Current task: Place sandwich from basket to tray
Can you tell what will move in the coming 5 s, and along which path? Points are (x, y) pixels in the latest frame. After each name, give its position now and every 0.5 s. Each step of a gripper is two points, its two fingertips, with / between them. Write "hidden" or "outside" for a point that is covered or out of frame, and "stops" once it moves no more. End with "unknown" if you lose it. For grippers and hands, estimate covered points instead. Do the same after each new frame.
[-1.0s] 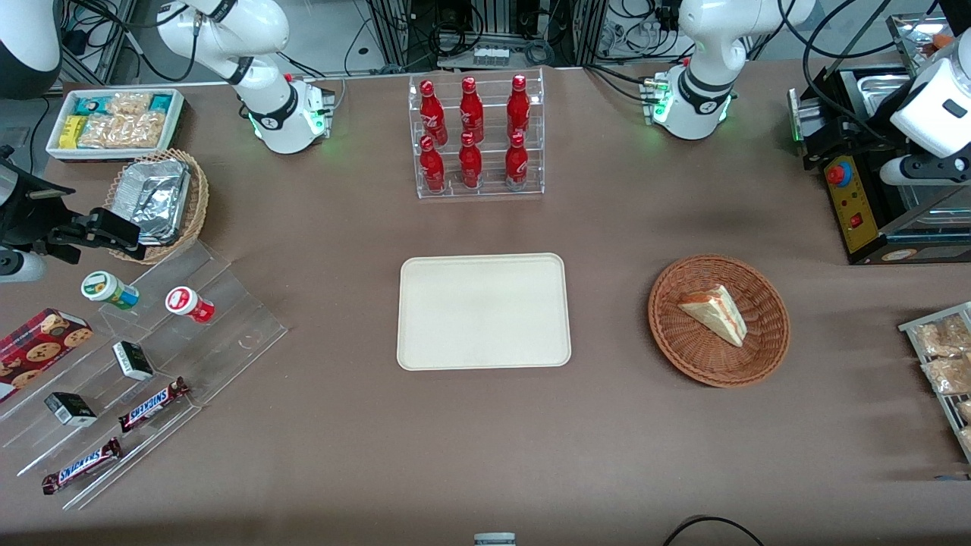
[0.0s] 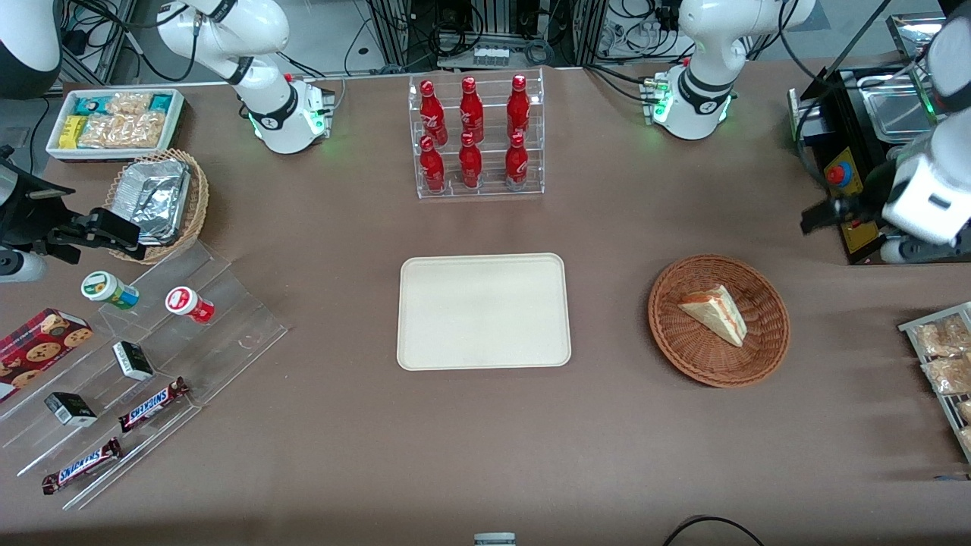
triangular sandwich: (716, 312) (716, 312) (716, 312) (716, 312) (716, 312) (716, 312) (716, 312) (719, 310) (701, 299) (623, 293) (535, 306)
gripper: (805, 227)/(860, 216) (779, 286)/(819, 261) (761, 317)/(787, 284) (712, 326)/(734, 293) (716, 315)/(736, 280) (716, 318)/(731, 282) (710, 318)/(724, 283) (712, 310)/(718, 296) (722, 284)/(726, 278) (603, 265)/(610, 261) (518, 284)/(525, 282)

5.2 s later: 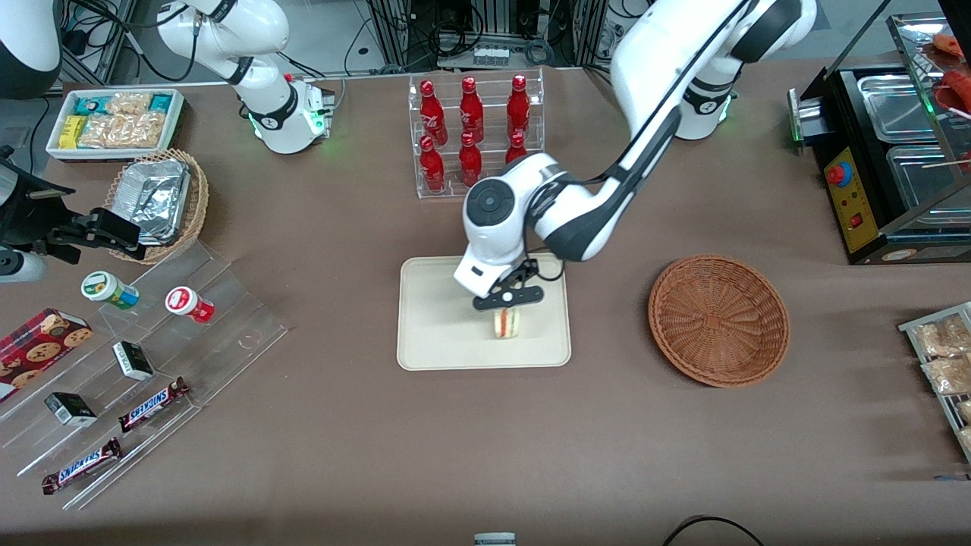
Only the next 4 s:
triangular sandwich: (507, 311) (489, 316) stops
gripper: (504, 288)/(511, 287) (481, 297)/(488, 296) (482, 298)/(489, 297) (467, 304)/(502, 296) (534, 286)/(582, 264) (662, 250)/(717, 230) (776, 218)/(838, 210) (819, 195)/(882, 195) unknown

